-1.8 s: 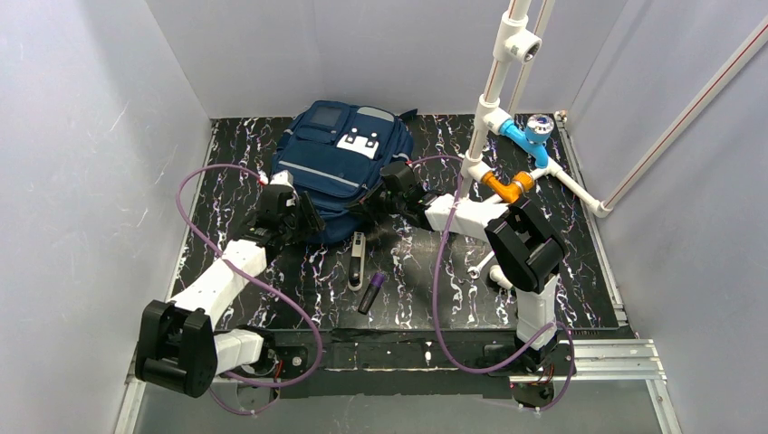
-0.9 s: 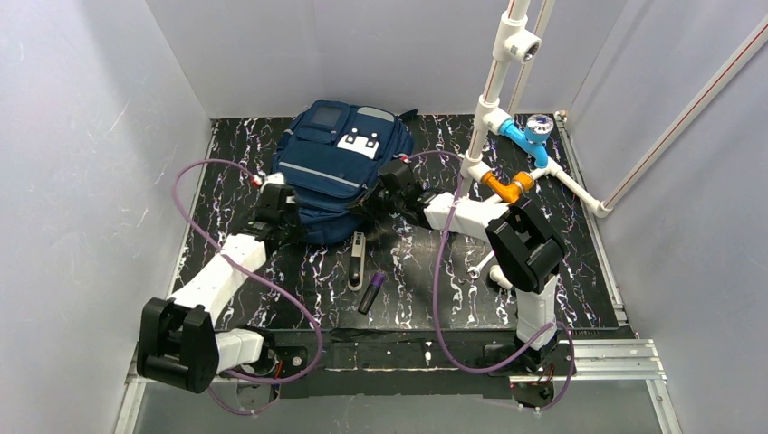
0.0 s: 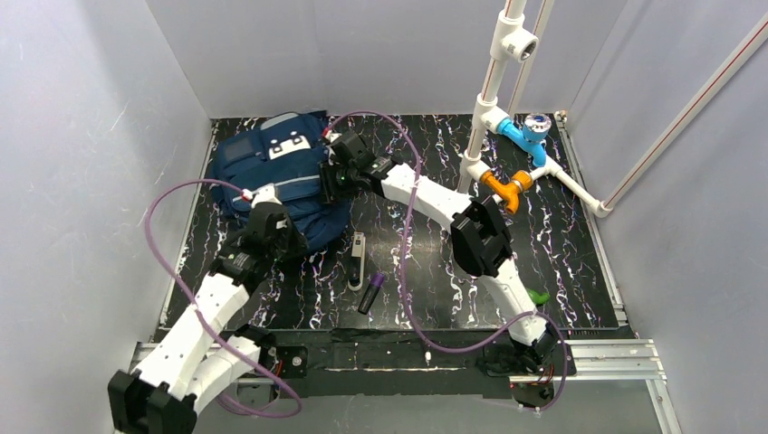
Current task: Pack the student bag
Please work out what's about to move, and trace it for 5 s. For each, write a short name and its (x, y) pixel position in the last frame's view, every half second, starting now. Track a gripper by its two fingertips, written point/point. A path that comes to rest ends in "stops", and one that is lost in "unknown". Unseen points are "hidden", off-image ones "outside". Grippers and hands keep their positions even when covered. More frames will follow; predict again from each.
navy blue backpack: (282, 179) (275, 179) (275, 179) (278, 179) (282, 178) (284, 178) (290, 183) (300, 189) (307, 192) stops
left gripper: (296, 253)/(304, 245) (328, 223)/(336, 216) (329, 222)/(337, 215) (292, 236)/(299, 228) (259, 232)/(264, 225) (257, 231)/(266, 222) (268, 219)/(281, 204) (265, 191)/(281, 179) (259, 184)/(277, 173) (264, 208)/(283, 196) (278, 237)/(298, 224)
right gripper: (323, 197)/(330, 200) (349, 184)/(367, 193) (345, 194)/(354, 199) (349, 188)/(354, 193) (357, 182)/(362, 187) (360, 185)/(365, 189) (359, 195)/(365, 199) (321, 227)/(327, 233) (311, 228)/(322, 239) (335, 215)/(349, 227) (349, 220)/(357, 228)

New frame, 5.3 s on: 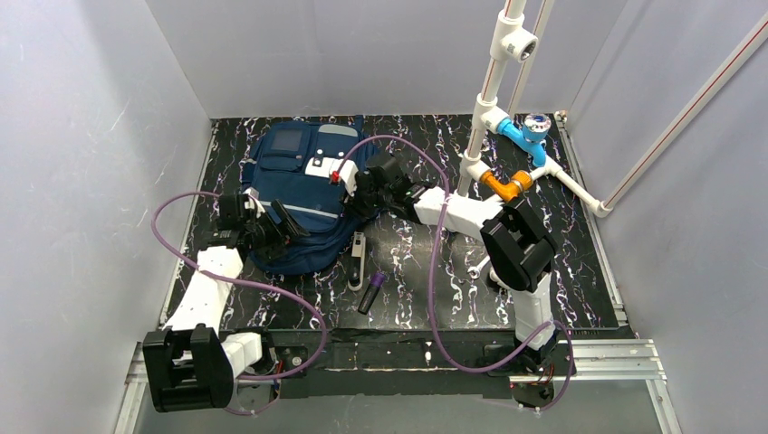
left gripper: (282, 248)/(302, 233) (285, 252)/(306, 234) (294, 251)/(311, 237) (305, 246)/(321, 230) (305, 244)/(326, 226) (312, 241)/(331, 225) (328, 238)/(342, 228) (338, 236)/(346, 230) (329, 235)/(335, 231) (295, 232)/(301, 228) (268, 212)/(273, 207)
right gripper: (344, 210)/(352, 217) (347, 220)/(354, 227) (345, 210)/(353, 215) (342, 220)/(350, 226) (339, 230)/(352, 233) (345, 208)/(355, 212) (352, 194)/(358, 199) (354, 197)/(359, 202) (353, 198)/(358, 202) (354, 195)/(359, 200) (352, 192)/(358, 196)

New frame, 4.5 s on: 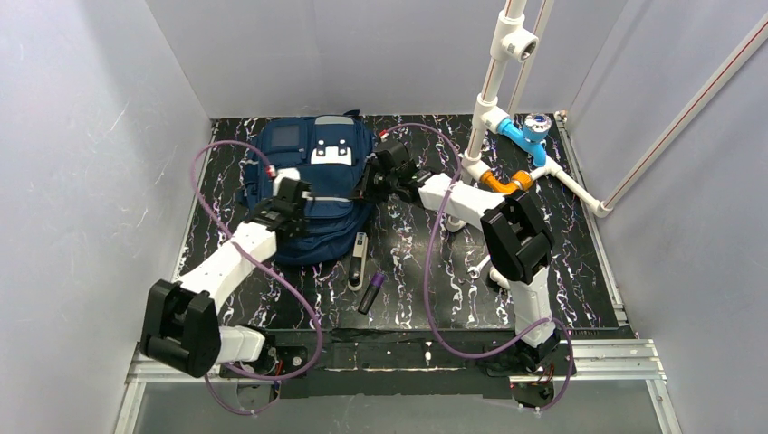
left gripper: (296, 233)/(302, 229) (269, 212)/(274, 208) (252, 200)/(257, 194) (247, 203)/(255, 194) (250, 206)/(264, 197) (285, 212)/(307, 209) (330, 228)/(351, 211) (327, 216)/(349, 200) (328, 217)/(349, 205) (330, 219)/(343, 212) (329, 211)/(338, 206)
right gripper: (354, 195)/(359, 200) (353, 192)/(358, 196) (350, 188)/(356, 192) (353, 184)/(360, 187) (356, 193)/(366, 199) (360, 245)/(377, 266) (370, 254)/(386, 280) (367, 252)/(382, 280) stops

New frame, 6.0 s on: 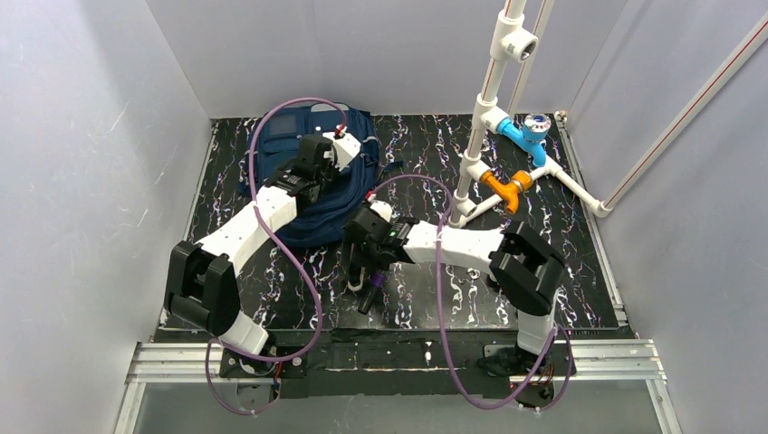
navy blue backpack: (311, 174) (311, 174) (311, 174) (310, 174) (306, 172) (302, 170) (302, 170) (292, 169) stops
black and silver stapler: (356, 260) (352, 257) (321, 232) hidden hidden hidden hidden hidden hidden hidden hidden
left gripper: (328, 185)/(335, 180) (325, 179)/(332, 174) (325, 178)/(332, 173) (323, 176)/(331, 171) (318, 173)/(325, 169) (316, 174)/(323, 169) stops
right gripper: (348, 265)/(366, 271) (347, 259)/(359, 263) (320, 228)/(330, 234) (309, 202)/(318, 209) (307, 186)/(315, 193) (311, 186)/(318, 194) (309, 181)/(316, 191) (305, 177)/(310, 190) (316, 177)/(323, 193) (350, 242)/(372, 244) (368, 285)/(391, 292)

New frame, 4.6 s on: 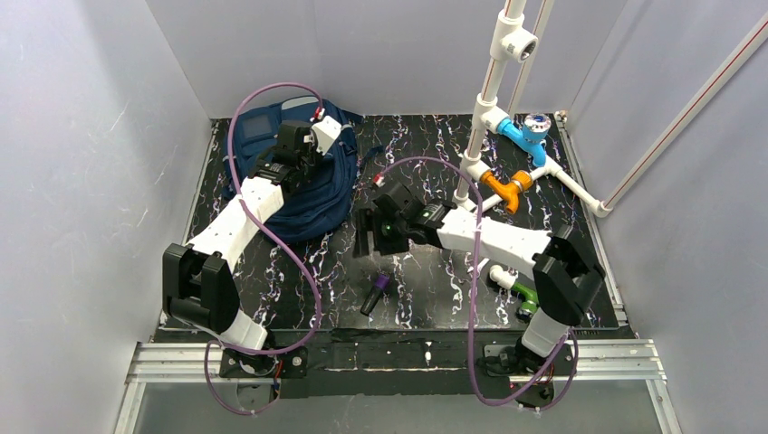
navy blue backpack: (292, 169) (292, 169) (292, 169) (292, 169) (291, 170) (289, 170) (288, 169) (290, 170) (290, 170) (292, 173) (312, 191)
black marker with purple cap: (374, 295) (374, 295) (374, 295) (367, 289) (323, 219) hidden hidden hidden hidden hidden hidden
right gripper: (356, 254)/(380, 253) (370, 291)/(393, 299) (364, 291)/(386, 299) (360, 288)/(375, 292) (320, 216)/(329, 223) (305, 184)/(312, 191) (298, 177)/(305, 185) (328, 208)/(344, 219) (322, 224)/(340, 233) (336, 231)/(346, 237) (373, 235)/(379, 239)

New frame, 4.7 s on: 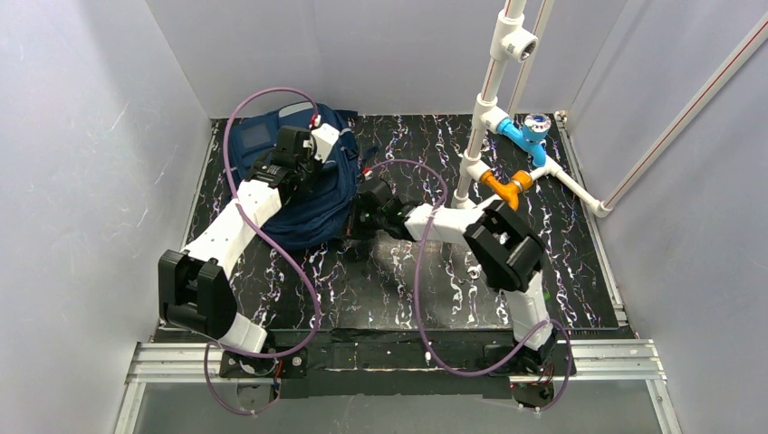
navy blue backpack: (293, 174) (312, 191) (314, 192) (319, 194) (320, 195) (323, 198) (325, 203) stops
black and silver stapler: hidden (315, 202) (318, 205) hidden hidden hidden (332, 211) stops
left gripper: (310, 181)/(317, 176) (317, 191)/(329, 188) (305, 217)/(329, 222) (317, 226)/(340, 218) (335, 226)/(350, 211) (331, 212)/(338, 206) (323, 201)/(330, 197) (320, 201)/(327, 196) (317, 200)/(324, 195) stops
right gripper: (344, 233)/(350, 237) (374, 235)/(380, 239) (380, 232)/(386, 236) (390, 225)/(397, 228) (394, 225)/(400, 229) (390, 226)/(400, 229) (366, 220)/(381, 223) (354, 217)/(368, 222) (342, 213)/(354, 222) (334, 205)/(347, 215) (329, 209)/(342, 218)

